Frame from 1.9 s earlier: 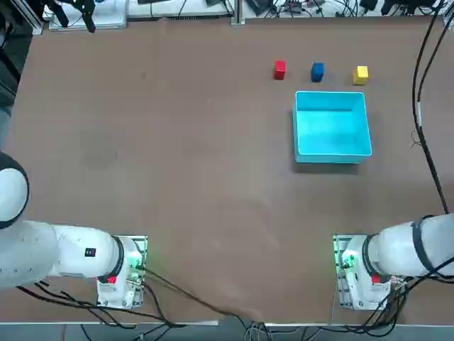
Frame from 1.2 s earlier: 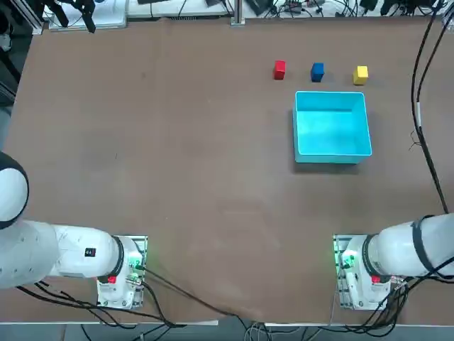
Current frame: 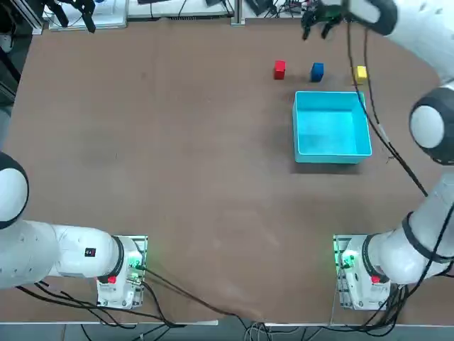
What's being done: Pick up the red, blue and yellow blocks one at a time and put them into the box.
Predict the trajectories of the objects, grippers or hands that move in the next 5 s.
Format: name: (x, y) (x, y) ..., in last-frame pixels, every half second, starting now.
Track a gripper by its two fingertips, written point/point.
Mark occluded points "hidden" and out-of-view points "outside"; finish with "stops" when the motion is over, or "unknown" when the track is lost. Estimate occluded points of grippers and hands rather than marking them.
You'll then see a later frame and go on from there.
red block: (279, 70) (279, 70) (279, 70) (279, 70) (279, 70) (279, 70) (279, 70) (279, 70) (279, 68) (292, 56) (304, 71)
right gripper: (304, 40)/(323, 38) (291, 49)/(309, 48) (282, 56)/(300, 55) (274, 63)/(291, 62) (273, 64)/(290, 63) (272, 66)/(289, 65) (272, 69)/(288, 68) (272, 71)/(287, 70) (272, 69)/(286, 69) (285, 56)/(299, 56) (297, 71)/(312, 72)

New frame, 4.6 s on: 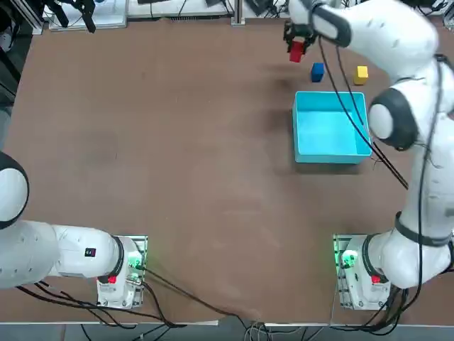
red block: (296, 52) (307, 77) (317, 103) (317, 121) (313, 130) (310, 134) stops
right gripper: (289, 52)/(304, 53) (299, 77)/(314, 78) (310, 103)/(325, 103) (309, 121)/(325, 121) (306, 131)/(321, 131) (305, 131)/(322, 130) (308, 120)/(325, 119) (315, 84)/(334, 83) (315, 65)/(333, 65) (309, 64)/(326, 64) (310, 69)/(327, 68)

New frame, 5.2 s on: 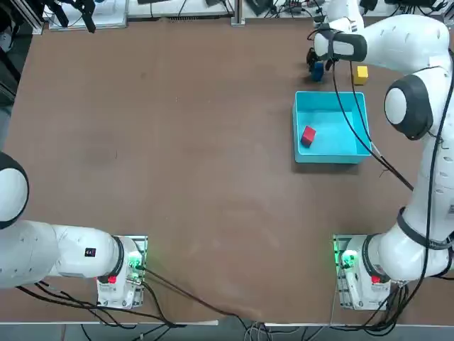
blue block: (317, 72) (317, 72) (319, 67) (327, 65) (332, 80) (331, 105) (330, 131) (328, 134) (326, 137) stops
right gripper: (310, 71)/(327, 70) (310, 72)/(325, 71) (312, 68)/(326, 67) (319, 66)/(334, 65) (324, 82)/(340, 80) (323, 107)/(339, 105) (323, 132)/(338, 131) (323, 125)/(339, 123) (323, 118)/(341, 116) (340, 77)/(360, 73) (355, 64)/(373, 62)

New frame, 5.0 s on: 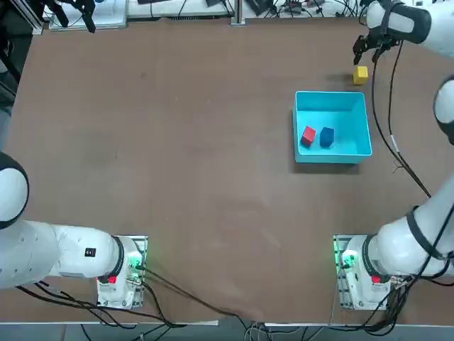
yellow block: (360, 75) (360, 75) (360, 75) (360, 75) (360, 75) (363, 69) (367, 53) (350, 78) (339, 99) (333, 110) (331, 111)
right gripper: (355, 64)/(373, 62) (354, 67)/(371, 65) (353, 70)/(370, 67) (354, 72)/(370, 69) (354, 74)/(369, 71) (356, 67)/(371, 64) (360, 51)/(377, 48) (341, 76)/(359, 73) (331, 98)/(347, 95) (326, 110)/(341, 107) (324, 111)/(340, 108)

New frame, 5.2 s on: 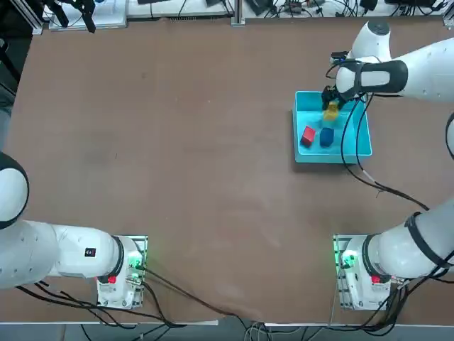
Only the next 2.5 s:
right gripper: (323, 110)/(340, 108) (326, 96)/(343, 94) (335, 71)/(355, 70) (351, 53)/(372, 51) (369, 37)/(391, 35) (375, 31)/(399, 28)

